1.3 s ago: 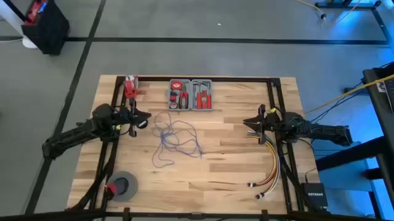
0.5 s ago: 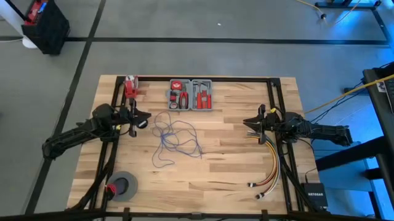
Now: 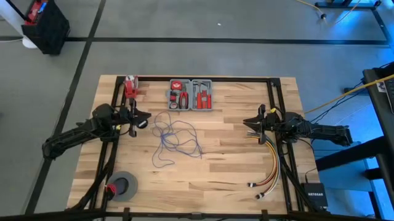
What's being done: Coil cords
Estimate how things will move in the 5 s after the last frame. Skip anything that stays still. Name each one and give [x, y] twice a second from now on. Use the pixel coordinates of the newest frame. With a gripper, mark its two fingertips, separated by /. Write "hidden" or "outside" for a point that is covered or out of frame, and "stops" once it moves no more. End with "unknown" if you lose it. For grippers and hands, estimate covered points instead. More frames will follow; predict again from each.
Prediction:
robot's left gripper: [152, 116]/[152, 117] [152, 116]/[152, 117] [152, 116]/[152, 117] [152, 116]/[152, 117] [152, 116]/[152, 117] [152, 116]/[152, 117] [152, 116]/[152, 117] [151, 114]/[151, 115] [152, 113]/[152, 113] [164, 117]/[164, 117] [154, 129]/[154, 130]

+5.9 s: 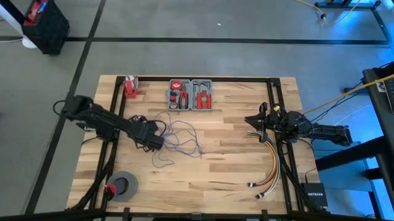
small black spool: [142, 123] [142, 123] [142, 123] [142, 123] [142, 122] [157, 122] [177, 118] [193, 109] [194, 104] stops
robot's left gripper: [141, 129]/[143, 134] [140, 126]/[142, 130] [143, 124]/[145, 128] [137, 123]/[139, 127] [139, 122]/[139, 122] [145, 123]/[145, 123] [175, 119]/[175, 119] [190, 111]/[190, 111] [190, 104]/[190, 104] stops
robot's right gripper: [245, 120]/[245, 118] [245, 120]/[245, 118] [245, 120]/[245, 118] [244, 120]/[244, 118] [244, 120]/[244, 118] [247, 117]/[247, 114] [238, 112]/[238, 110] [217, 115]/[218, 108] [201, 109]/[203, 103] [197, 108]/[199, 103] [197, 109]/[198, 107]

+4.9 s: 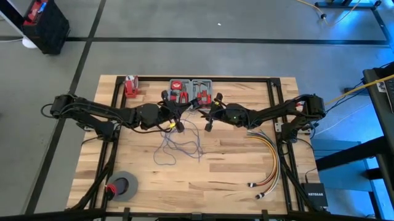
small black spool: [195, 104] [196, 104] [196, 104] [196, 104] [196, 104] [196, 103] [192, 94] [180, 82] [184, 90] [188, 94] [190, 96]
robot's left gripper: [191, 105]/[191, 105] [192, 104]/[192, 104] [192, 105]/[192, 105] [192, 104]/[192, 104] [192, 104]/[192, 104] [192, 104]/[192, 104] [188, 93]/[188, 93] [174, 83]/[174, 83] [178, 88]/[178, 88] [186, 98]/[186, 98] [186, 98]/[186, 98]
robot's right gripper: [196, 110]/[198, 106] [197, 112]/[197, 112] [202, 113]/[204, 108] [194, 124]/[195, 118] [185, 129]/[186, 124] [183, 129]/[184, 126] [190, 136]/[190, 135] [193, 139]/[193, 138] [209, 137]/[209, 130] [202, 127]/[203, 120] [194, 121]/[197, 114]

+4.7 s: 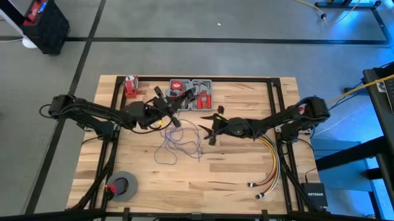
robot's right gripper: [199, 124]/[201, 117] [190, 115]/[192, 108] [187, 109]/[189, 104] [183, 108]/[184, 105] [183, 114]/[183, 114] [185, 118]/[185, 118] [184, 122]/[184, 122] [179, 127]/[179, 127] [186, 122]/[186, 122] [191, 123]/[191, 123] [181, 124]/[180, 124]

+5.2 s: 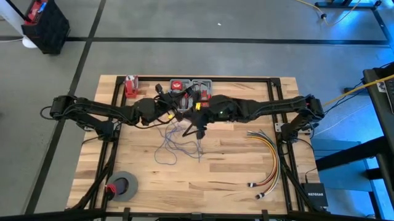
small black spool: [190, 92] [190, 95] [191, 100] [193, 103] [193, 104] [193, 103] [193, 102] [194, 101] [195, 101] [196, 109] [196, 118]
robot's left gripper: [186, 94]/[186, 94] [186, 96]/[186, 96] [187, 102]/[187, 102] [188, 104]/[188, 104] [188, 104]/[188, 105] [188, 104]/[188, 104] [188, 103]/[188, 103] [188, 102]/[188, 102] [188, 100]/[188, 100] [189, 105]/[189, 105] [191, 116]/[191, 116]
robot's right gripper: [178, 113]/[178, 112] [205, 101]/[205, 100] [217, 104]/[217, 103] [195, 110]/[195, 110] [205, 120]/[206, 112] [206, 123]/[208, 115] [195, 118]/[198, 111] [196, 115]/[197, 115] [195, 123]/[195, 122] [215, 124]/[215, 120] [210, 116]/[210, 111]

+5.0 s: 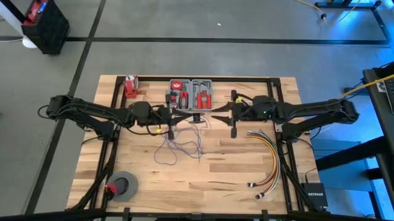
small black spool: [196, 118] [196, 120] [196, 121] [207, 113] [219, 98] [214, 102] [213, 104] [212, 107] [211, 112] [210, 113] [206, 107]
robot's left gripper: [191, 116]/[191, 116] [191, 118]/[191, 118] [191, 118]/[191, 118] [188, 110]/[189, 114] [196, 109]/[197, 115] [213, 114]/[214, 119] [214, 114]/[215, 119] [215, 119]/[215, 122] [202, 106]/[202, 107] [196, 108]/[196, 108] [211, 115]/[212, 115]
robot's right gripper: [210, 116]/[210, 111] [201, 120]/[201, 115] [199, 117]/[199, 117] [212, 107]/[212, 107] [224, 96]/[224, 96] [218, 100]/[219, 100] [219, 102]/[219, 102] [219, 102]/[219, 102] [216, 110]/[216, 110] [213, 110]/[214, 109] [210, 103]/[210, 103]

